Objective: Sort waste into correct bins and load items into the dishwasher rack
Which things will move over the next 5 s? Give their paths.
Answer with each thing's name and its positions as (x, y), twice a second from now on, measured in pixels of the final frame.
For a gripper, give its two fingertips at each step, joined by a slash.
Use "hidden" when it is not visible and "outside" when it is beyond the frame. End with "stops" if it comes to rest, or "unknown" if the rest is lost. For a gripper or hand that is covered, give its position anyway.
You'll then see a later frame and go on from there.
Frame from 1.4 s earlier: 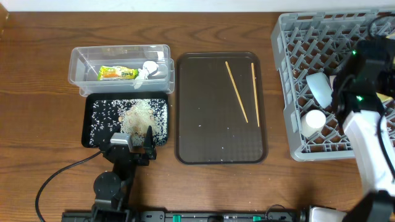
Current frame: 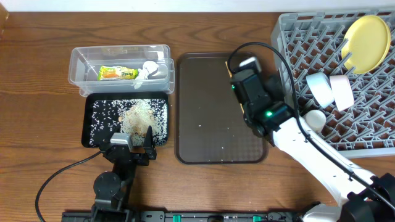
wooden chopstick: (236, 92) (236, 92) (237, 95) (248, 82) (280, 57) (301, 56) (298, 63) (295, 69) (294, 73) stops
wooden chopstick: hidden (255, 95) (255, 95) (255, 95) (255, 95) (254, 95) (252, 95) (250, 95) (262, 82) (294, 49) (295, 62)
robot's right gripper: (249, 85)/(271, 76) (226, 108)/(240, 105) (243, 108)/(245, 108) (242, 109)/(242, 109) (295, 71)/(295, 71) (295, 75)/(304, 76) (253, 92)/(267, 92) (251, 109)/(256, 110) (252, 90)/(252, 90) (298, 61)/(298, 61) (288, 68)/(304, 68)

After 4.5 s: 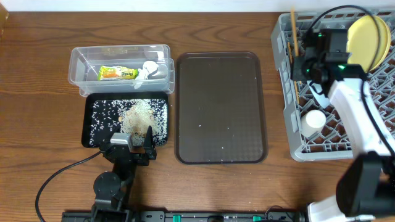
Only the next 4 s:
wooden chopstick: (296, 47) (295, 63) (294, 72) stops
robot's right gripper: (297, 63)/(297, 63) (288, 68)/(304, 68) (247, 100)/(279, 83) (272, 111)/(311, 95) (309, 134)/(353, 131) (300, 138)/(337, 138) (295, 127)/(331, 127) stops

